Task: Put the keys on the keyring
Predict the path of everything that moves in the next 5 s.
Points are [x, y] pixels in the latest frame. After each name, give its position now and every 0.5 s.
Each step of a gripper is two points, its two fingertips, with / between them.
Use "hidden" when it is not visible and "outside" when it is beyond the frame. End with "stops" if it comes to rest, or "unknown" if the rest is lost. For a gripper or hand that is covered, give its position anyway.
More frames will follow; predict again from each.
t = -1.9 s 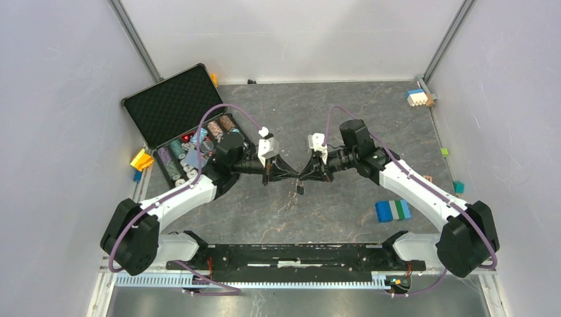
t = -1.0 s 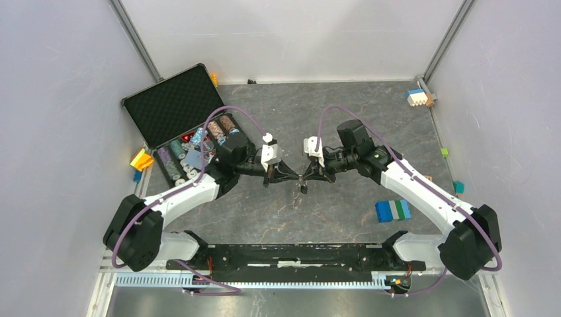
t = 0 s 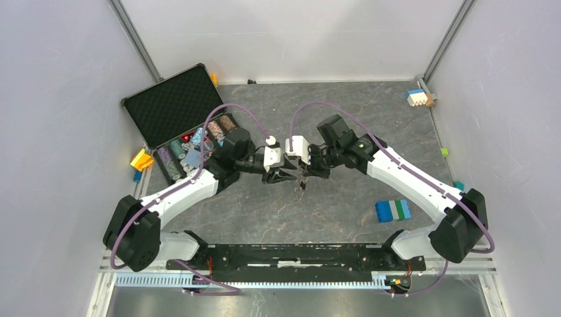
robot's right gripper: [304, 174]/[304, 174] [304, 173]/[304, 173] [303, 173]/[303, 173] [303, 174]/[303, 174] [303, 174]/[303, 174] [303, 175]/[303, 175] [305, 177]/[306, 173] [304, 183]/[304, 176] [305, 186]/[304, 176] [300, 181]/[300, 178] [299, 180]/[299, 180]

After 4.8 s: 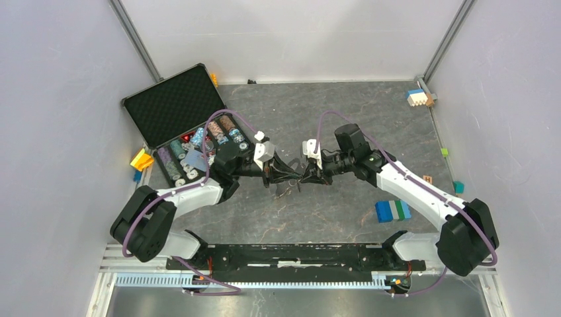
black-headed key: [299, 186] [297, 183] [300, 179] [299, 179] [300, 179] [302, 178] [304, 177] [307, 174] stops
robot's right gripper: [300, 180]/[300, 180] [300, 181]/[300, 180] [306, 180]/[306, 170] [304, 183]/[305, 168] [300, 182]/[301, 171] [299, 179]/[299, 173] [301, 177]/[301, 177] [306, 175]/[306, 175] stops

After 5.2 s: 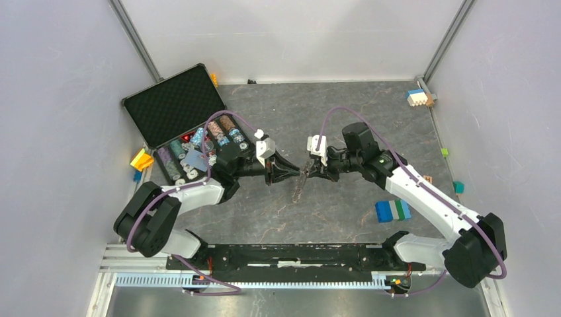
large metal keyring plate: [302, 180] [308, 167] [301, 159] [295, 159] [314, 164] [321, 161] stops
black-headed key: [311, 172] [311, 153] [310, 151] hidden hidden hidden hidden hidden hidden [352, 157] [352, 157]
robot's left gripper: [300, 169]/[300, 172] [295, 155]/[298, 173] [263, 136]/[278, 152] [236, 131]/[255, 144] [237, 134]/[256, 147] [239, 136]/[258, 150] [240, 136]/[258, 149] [240, 136]/[258, 149] [235, 131]/[254, 144] [205, 123]/[230, 130] [187, 132]/[214, 135]
robot's right gripper: [309, 172]/[309, 172] [312, 151]/[312, 151] [317, 142]/[317, 142] [304, 145]/[304, 145] [333, 151]/[333, 151] [347, 151]/[347, 150] [356, 158]/[357, 154] [365, 161]/[366, 155] [366, 163]/[378, 143] [368, 140]/[390, 125] [366, 148]/[391, 135]

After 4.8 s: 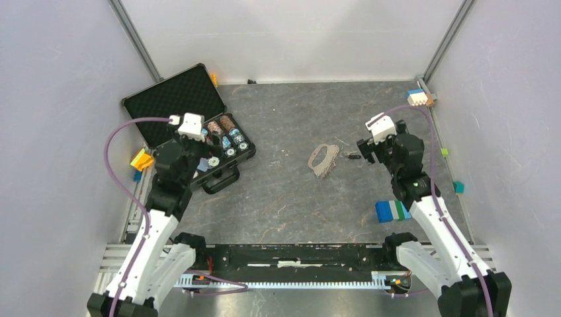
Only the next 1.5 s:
robot's left gripper: [194, 125]/[221, 130] [186, 143]/[214, 146] [187, 144]/[214, 148] [189, 148]/[215, 152]
robot's right gripper: [368, 144]/[393, 131] [372, 153]/[400, 142] stops

